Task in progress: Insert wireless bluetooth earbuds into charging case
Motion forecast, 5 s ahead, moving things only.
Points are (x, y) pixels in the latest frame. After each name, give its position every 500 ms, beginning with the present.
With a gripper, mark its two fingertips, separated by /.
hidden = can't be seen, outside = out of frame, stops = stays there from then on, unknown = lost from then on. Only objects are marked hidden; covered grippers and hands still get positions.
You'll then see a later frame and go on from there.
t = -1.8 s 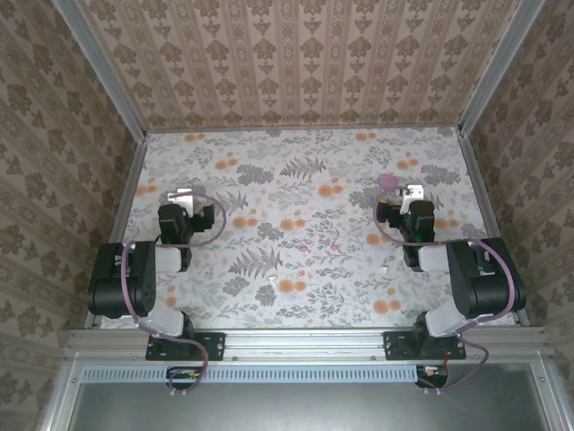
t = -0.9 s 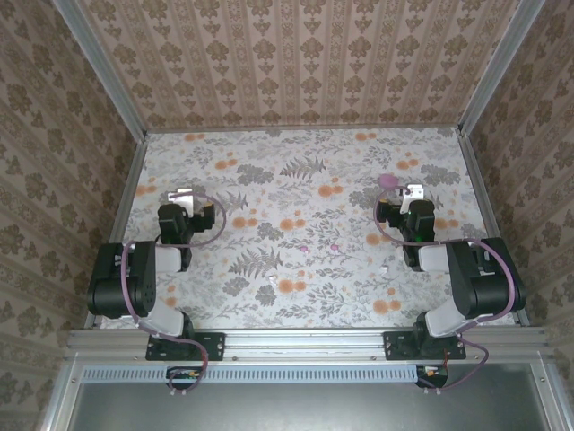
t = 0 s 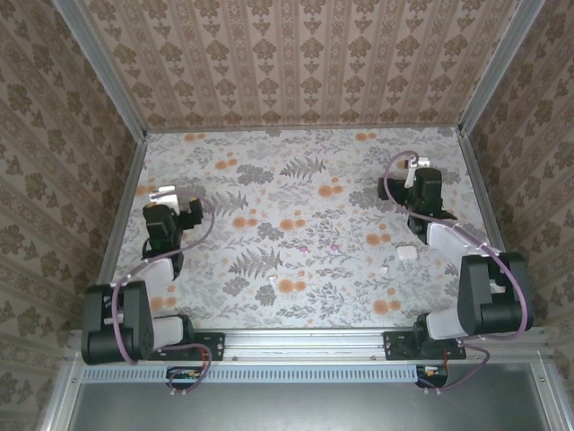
pink earbud charging case: hidden (388, 181) (388, 181) (383, 184) (378, 187) (374, 190) hidden hidden hidden (329, 177) (324, 179)
robot's left gripper: (159, 203)/(191, 197) (157, 203)/(185, 189) (183, 207)/(209, 196) (192, 209)/(218, 199) (193, 206)/(220, 196) (193, 207)/(220, 197) (193, 210)/(220, 199) (193, 210)/(220, 200) (198, 206)/(223, 196) (259, 181)/(279, 176) (290, 180)/(308, 178)
robot's right gripper: (385, 180)/(417, 180) (394, 172)/(417, 181) (390, 164)/(404, 175) (380, 162)/(394, 172) (365, 180)/(380, 185) (361, 191)/(377, 189) (363, 193)/(378, 190) (366, 194)/(378, 192) (363, 192)/(373, 191) (321, 189)/(329, 181) (311, 193)/(318, 182)

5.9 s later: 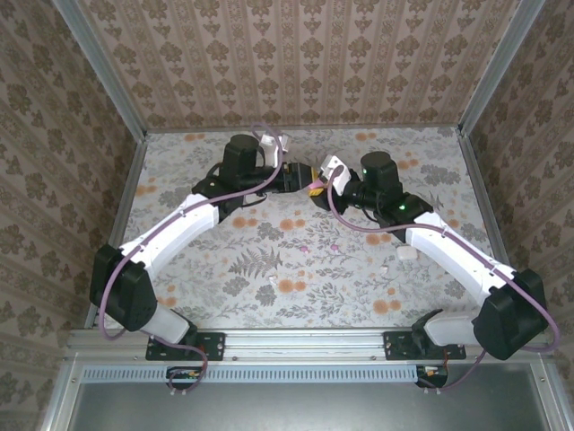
pink earbud charging case: (316, 183) (308, 175) (302, 167) (300, 161) (300, 161) (301, 161) (301, 164) (302, 168) (302, 172) (301, 177) (300, 178)
robot's left gripper: (307, 175)/(317, 174) (311, 173)/(315, 172) (293, 159)/(296, 155) (293, 155)/(295, 151) (294, 155)/(296, 151) (294, 155)/(296, 151) (294, 154)/(296, 150) (275, 157)/(287, 156) (286, 176)/(295, 191) (290, 173)/(296, 188) (294, 176)/(299, 190)
robot's right gripper: (309, 191)/(315, 179) (309, 190)/(317, 177) (318, 192)/(330, 172) (304, 180)/(314, 158) (301, 171)/(308, 153) (298, 173)/(305, 155) (300, 169)/(305, 156) (306, 173)/(308, 163) (307, 182)/(307, 173) stops

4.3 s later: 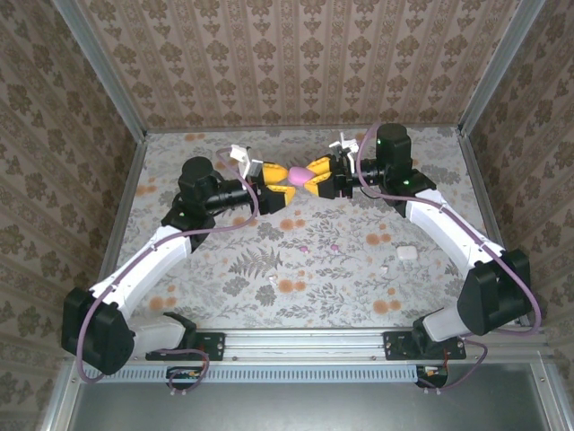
robot's left gripper: (288, 172)/(295, 188) (294, 176)/(299, 190) (296, 177)/(301, 191) (296, 177)/(302, 192) (297, 178)/(302, 190) (298, 180)/(302, 189) (297, 180)/(301, 190) (295, 179)/(299, 188) (294, 177)/(299, 187) (295, 178)/(299, 187) (297, 183)/(301, 192)
robot's right gripper: (307, 184)/(306, 174) (306, 185)/(305, 176) (306, 187)/(305, 177) (306, 187)/(305, 177) (306, 189)/(305, 178) (306, 191)/(305, 179) (306, 193)/(305, 177) (307, 191)/(306, 177) (307, 188)/(306, 177) (307, 188)/(307, 174) (307, 174)/(311, 162)

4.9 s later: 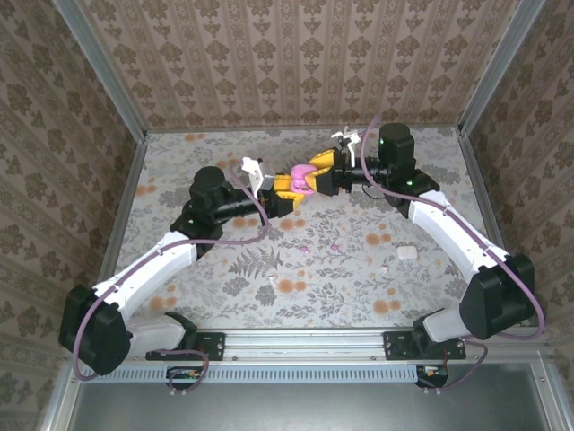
pink earbud charging case: (303, 180) (294, 168) (291, 163) (290, 163) (290, 163) (291, 164) (290, 163) (281, 164) (274, 167) stops
robot's left gripper: (298, 183)/(302, 193) (290, 171)/(296, 181) (285, 167)/(292, 175) (285, 166)/(292, 175) (285, 166)/(293, 176) (286, 169)/(293, 178) (286, 168)/(293, 176) (278, 169)/(285, 177) (269, 172)/(276, 180) stops
robot's right gripper: (307, 178)/(310, 164) (307, 156)/(312, 157) (304, 157)/(308, 164) (296, 166)/(298, 171) (296, 167)/(298, 170) (297, 169)/(299, 172) (296, 169)/(301, 174) (332, 158)/(340, 159) (333, 233)/(343, 234) (331, 251)/(342, 252) (328, 251)/(338, 253)

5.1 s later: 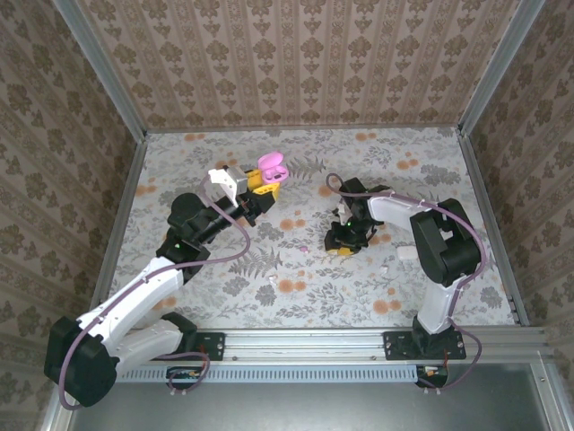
robot's right gripper: (327, 252)/(337, 253) (321, 251)/(331, 254) (332, 244)/(341, 245) (331, 246)/(339, 247) (328, 249)/(335, 249) (325, 248)/(333, 249) (321, 246)/(329, 248) (319, 246)/(327, 248) (315, 248)/(323, 249) (313, 255)/(322, 256) (315, 253)/(324, 254)

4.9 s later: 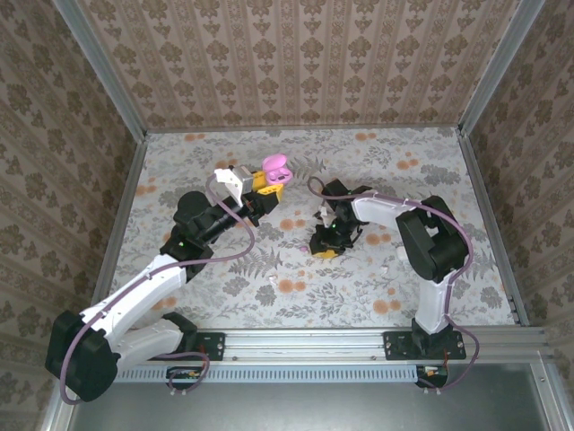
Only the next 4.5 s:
pink earbud charging case: (277, 171) (277, 171) (277, 171) (277, 171) (277, 171) (277, 171) (278, 169) (280, 170) (287, 174) (293, 178)
robot's left gripper: (273, 175)/(280, 182) (273, 175)/(280, 183) (272, 175)/(280, 182) (272, 175)/(280, 182) (272, 175)/(280, 182) (273, 175)/(281, 183) (274, 174)/(281, 181) (274, 174)/(282, 181) (282, 179)/(289, 186) (289, 185)/(296, 192)
robot's right gripper: (313, 255)/(322, 256) (314, 245)/(322, 244) (314, 252)/(322, 251) (321, 250)/(327, 249) (336, 248)/(342, 248) (333, 247)/(342, 248) (333, 247)/(341, 248) (333, 247)/(338, 248) (336, 214)/(342, 214) (325, 186)/(331, 185)

